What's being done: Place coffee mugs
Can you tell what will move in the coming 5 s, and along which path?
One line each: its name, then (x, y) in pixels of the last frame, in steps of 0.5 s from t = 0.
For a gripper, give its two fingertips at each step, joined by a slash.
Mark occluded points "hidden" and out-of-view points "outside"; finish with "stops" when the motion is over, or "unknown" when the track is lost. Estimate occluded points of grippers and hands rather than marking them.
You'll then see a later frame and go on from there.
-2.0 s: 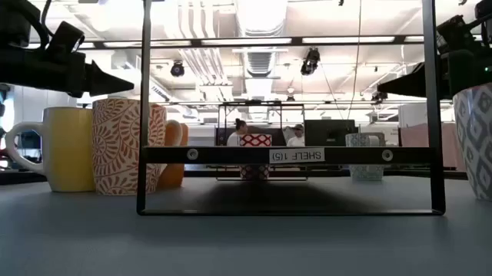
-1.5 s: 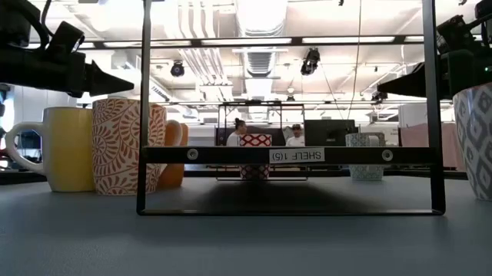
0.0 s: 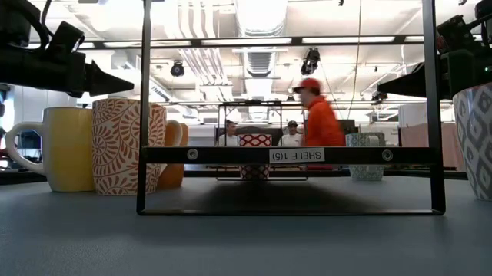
robot's left gripper: (132, 87)/(133, 87) (132, 87)/(133, 87) (132, 87)/(133, 87) (132, 87)/(133, 87) (132, 87)/(133, 87) (128, 37)/(127, 30) outside outside outside (197, 58)/(199, 54) (166, 96)/(167, 95)
robot's right gripper: (380, 101)/(379, 100) (380, 101)/(379, 100) (380, 101)/(379, 100) (380, 101)/(379, 100) (379, 98)/(379, 100) (372, 66)/(372, 69) (357, 41)/(357, 45) (360, 45)/(359, 49) (361, 20)/(361, 24) (374, 11)/(374, 14) (384, 7)/(383, 11)

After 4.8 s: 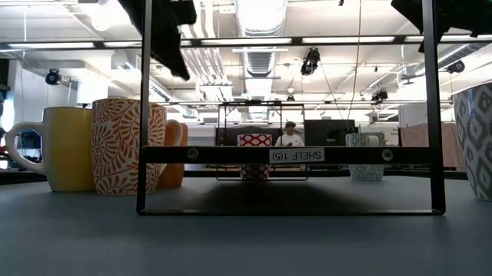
red and white mug: hidden hidden hidden hidden hidden (157, 118) (195, 73) (212, 91) (228, 109) (238, 121) (238, 123)
robot's left gripper: (186, 82)/(187, 81) (156, 111)/(160, 110) (149, 130)/(156, 131) (150, 141)/(153, 143) (152, 142)/(152, 142) (153, 100)/(153, 100) (191, 41)/(191, 41) (217, 83)/(217, 83) (228, 95)/(228, 95) (229, 104)/(229, 104) (230, 106)/(229, 105)

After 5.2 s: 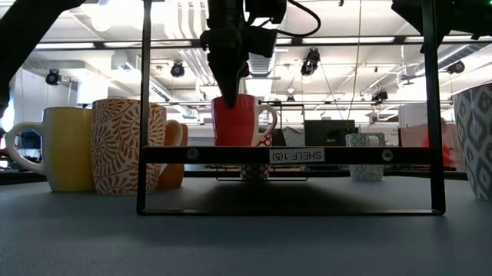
robot's left gripper: (232, 106)/(231, 106) (230, 105)/(229, 103) (245, 60)/(244, 57) (234, 101)/(233, 101) (231, 122)/(231, 122) (231, 126)/(231, 126) (238, 116)/(238, 116) (256, 59)/(256, 59) (234, 29)/(234, 29) (227, 42)/(227, 42) (233, 34)/(233, 34)
robot's right gripper: (382, 11)/(382, 14) (382, 11)/(382, 14) (382, 12)/(382, 15) (380, 16)/(380, 20) (380, 16)/(380, 20) (380, 17)/(380, 20) (380, 18)/(379, 21) (378, 23)/(378, 27) (378, 25)/(377, 29) (374, 31)/(373, 35) (352, 30)/(353, 33)

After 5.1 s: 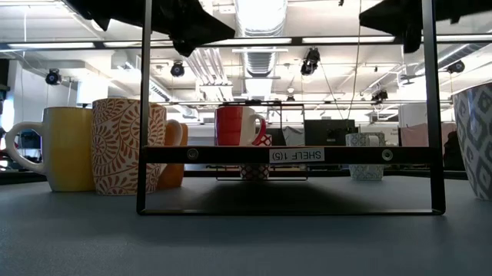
green floral patterned mug: (365, 156) (365, 156) (365, 156) (365, 156) (365, 156) (365, 156) (365, 156) (365, 156) (365, 156) (359, 139) (352, 118)
robot's left gripper: (233, 33)/(233, 33) (232, 32)/(232, 32) (232, 30)/(232, 30) (234, 15)/(234, 15) (219, 6)/(219, 6) (219, 16)/(219, 16) (217, 27)/(217, 27) (214, 35)/(214, 35) stops
robot's right gripper: (351, 31)/(352, 34) (357, 47)/(358, 49) (354, 53)/(358, 57) (350, 78)/(356, 82) (353, 99)/(360, 100) (342, 105)/(351, 106) (335, 111)/(346, 111) (344, 131)/(353, 128) (349, 147)/(358, 143) (350, 145)/(352, 145) (352, 127)/(353, 127)

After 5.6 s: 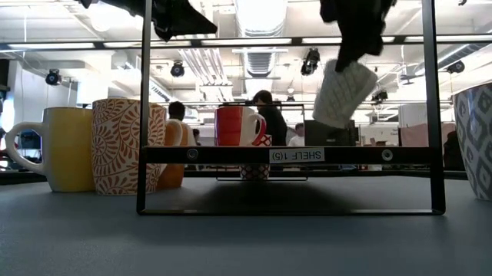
green floral patterned mug: (343, 93) (318, 92) (298, 92) (301, 94) (304, 95) (305, 99) (303, 104) (302, 106) stops
robot's right gripper: (336, 70)/(336, 71) (311, 64)/(311, 64) (300, 63)/(299, 63) (309, 65)/(309, 65) (307, 68)/(307, 68) (307, 68)/(306, 69) (304, 68)/(302, 73) (299, 59)/(297, 67) outside/(284, 11) outside (358, 21)/(357, 23)

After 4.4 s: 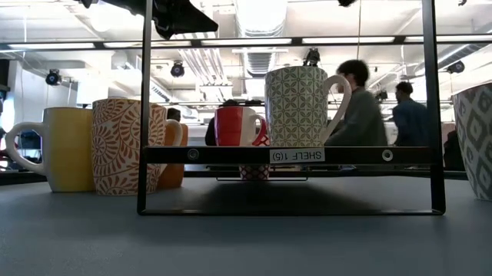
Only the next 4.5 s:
green floral patterned mug: (301, 108) (301, 108) (301, 108) (301, 108) (300, 108) (294, 108) (288, 111) (288, 113) (285, 114) (281, 117)
black metal shelf rack: (288, 132) (288, 132) (288, 132) (288, 132) (284, 132) (270, 132) (263, 132) stops
robot's right gripper: outside (360, 5)/(358, 9) (340, 50)/(340, 50) (332, 70)/(332, 70) (318, 72)/(317, 72) (303, 83)/(303, 83) (298, 96)/(298, 96) (300, 70)/(300, 70) (296, 85)/(296, 85) (296, 92)/(296, 93)

